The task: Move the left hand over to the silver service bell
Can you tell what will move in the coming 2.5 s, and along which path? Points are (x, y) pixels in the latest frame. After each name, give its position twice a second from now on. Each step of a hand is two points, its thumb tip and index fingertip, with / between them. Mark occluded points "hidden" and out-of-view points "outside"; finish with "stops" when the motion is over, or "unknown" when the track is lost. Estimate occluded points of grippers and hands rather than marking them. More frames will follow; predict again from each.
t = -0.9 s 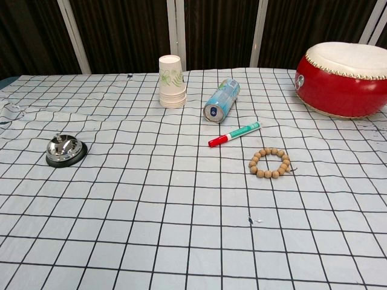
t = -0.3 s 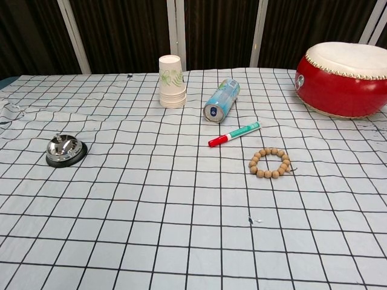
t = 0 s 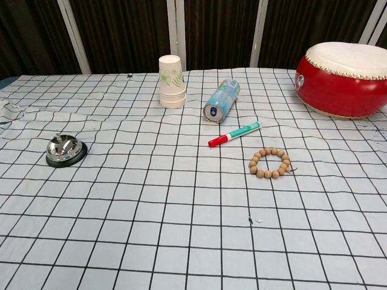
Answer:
left robot hand: outside (0, 115)/(6, 95) (35, 132)/(68, 111) (57, 143)/(85, 127) (59, 136)/(89, 119) (44, 101)/(77, 76)

